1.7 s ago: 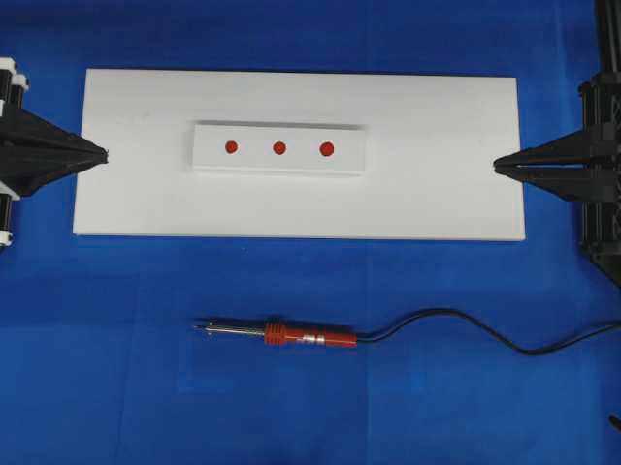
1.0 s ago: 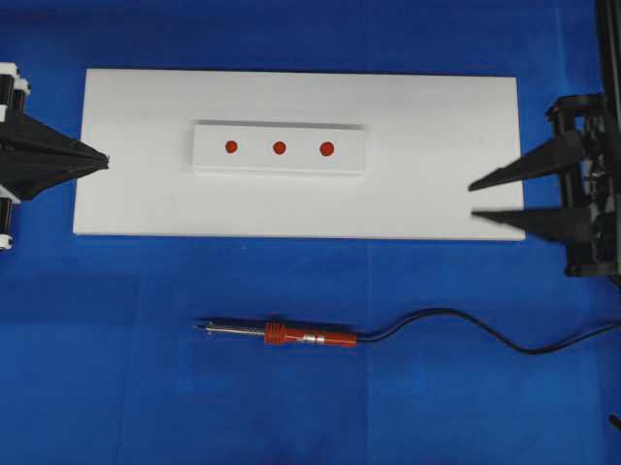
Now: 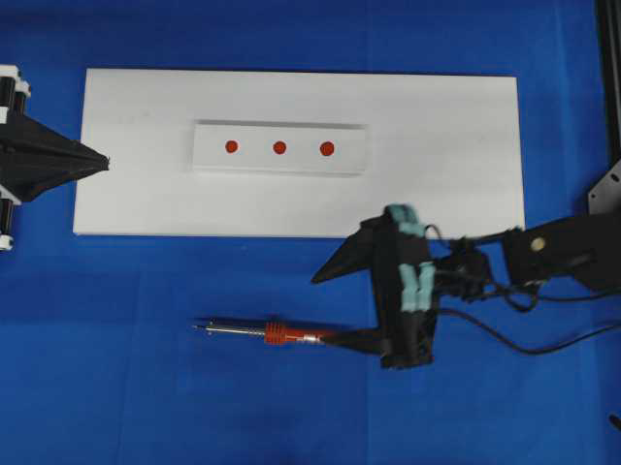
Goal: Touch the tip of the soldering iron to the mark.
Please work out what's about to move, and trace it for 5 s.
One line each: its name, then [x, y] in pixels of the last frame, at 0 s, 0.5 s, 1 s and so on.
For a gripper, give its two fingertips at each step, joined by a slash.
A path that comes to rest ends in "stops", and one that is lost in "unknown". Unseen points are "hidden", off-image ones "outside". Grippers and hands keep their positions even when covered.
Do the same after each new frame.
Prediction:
red-handled soldering iron: [283, 334] [283, 334] [283, 333] [285, 331] [294, 326] [306, 317] [317, 293] [321, 204] [328, 131] [339, 122] [350, 121]
right gripper: [311, 281]/[319, 339] [296, 301]/[299, 355] [287, 316]/[288, 349] [288, 322]/[289, 340] [298, 317]/[298, 335] [311, 307]/[312, 326] [322, 282]/[324, 301] [327, 194]/[328, 213] [334, 122]/[335, 141] [345, 113]/[345, 132] [356, 112]/[356, 130]

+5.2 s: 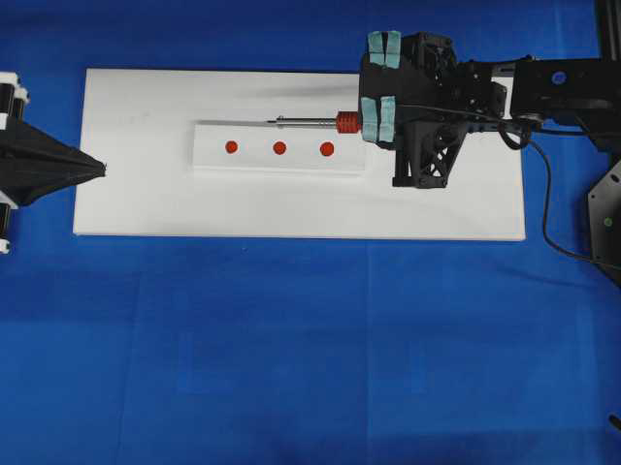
red-handled soldering iron: [354, 122] [354, 123] [336, 132] [318, 141] [311, 144] [310, 144] [310, 144] [311, 141] [313, 137] [312, 124] [328, 126]
right gripper: [360, 113]/[360, 132] [360, 114]/[360, 133] [342, 123]/[342, 141] [324, 132]/[324, 149] [316, 135]/[316, 153] [315, 136]/[315, 153] [315, 136]/[315, 153] [317, 132]/[317, 150] [319, 128]/[319, 145] [318, 116]/[318, 134] [333, 117]/[333, 136]

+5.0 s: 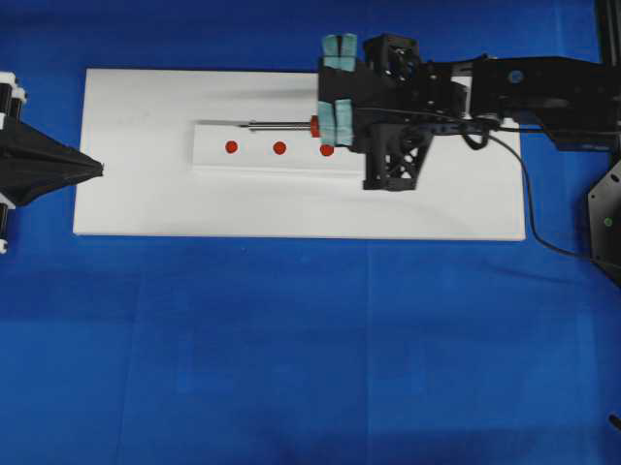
red-handled soldering iron: [328, 126] [353, 127] [368, 127] [368, 127] [368, 127] [366, 137] [356, 146] [356, 146] [356, 146] [357, 141] [361, 129]
right gripper: [334, 117]/[334, 136] [359, 118]/[359, 136] [374, 118]/[374, 137] [374, 118]/[374, 137] [374, 119]/[374, 137] [371, 128]/[371, 146] [362, 138]/[362, 155] [362, 138]/[362, 155] [362, 138]/[362, 155] [363, 132]/[363, 150] [366, 120]/[366, 138]

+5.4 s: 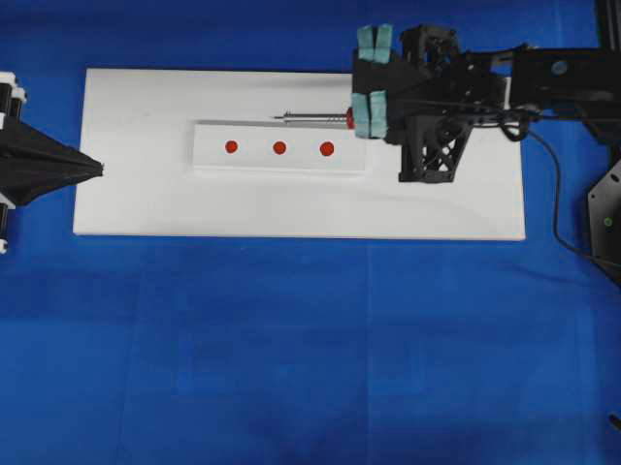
red-handled soldering iron: [363, 119] [373, 111] [404, 111] [421, 113] [422, 116] [412, 133] [403, 147] [402, 148] [402, 147] [402, 147] [408, 136]
right gripper: [369, 110]/[369, 129] [379, 102]/[379, 120] [410, 102]/[410, 121] [427, 105]/[427, 123] [428, 107]/[428, 125] [418, 124]/[418, 142] [409, 138]/[409, 156] [408, 140]/[408, 157] [408, 139]/[408, 156] [408, 138]/[408, 156] [414, 127]/[414, 145]

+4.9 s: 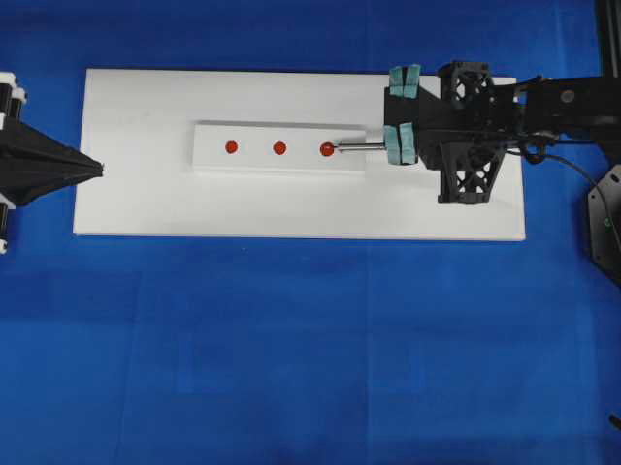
red-handled soldering iron: [405, 145] [418, 115] [421, 117] [409, 156] [384, 220] [360, 284] [291, 305] [265, 313] [259, 320] stops
right gripper: [410, 137]/[410, 154] [423, 106]/[423, 125] [427, 108]/[426, 126] [416, 147]/[415, 166] [391, 211]/[390, 230] [366, 275]/[365, 294] [296, 296]/[296, 314] [271, 305]/[271, 322] [265, 311]/[265, 328] [264, 315]/[264, 333] [268, 302]/[268, 332]

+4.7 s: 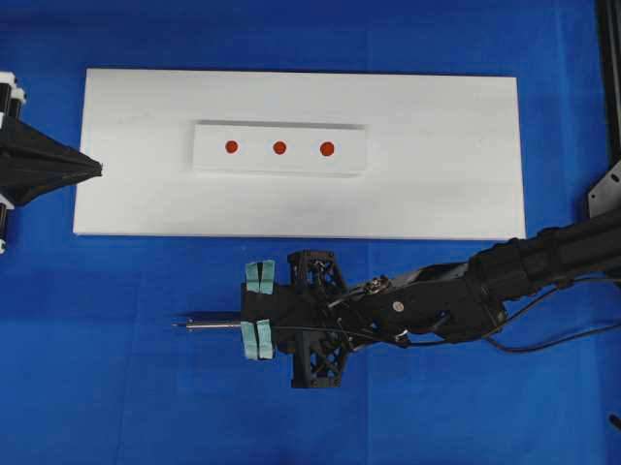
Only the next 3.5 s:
right gripper: [265, 314]/[265, 335] [270, 296]/[270, 331] [274, 269]/[274, 317] [279, 209]/[275, 265] [301, 132]/[294, 195] [415, 104]/[404, 168] [473, 112]/[464, 176] [509, 126]/[503, 189]

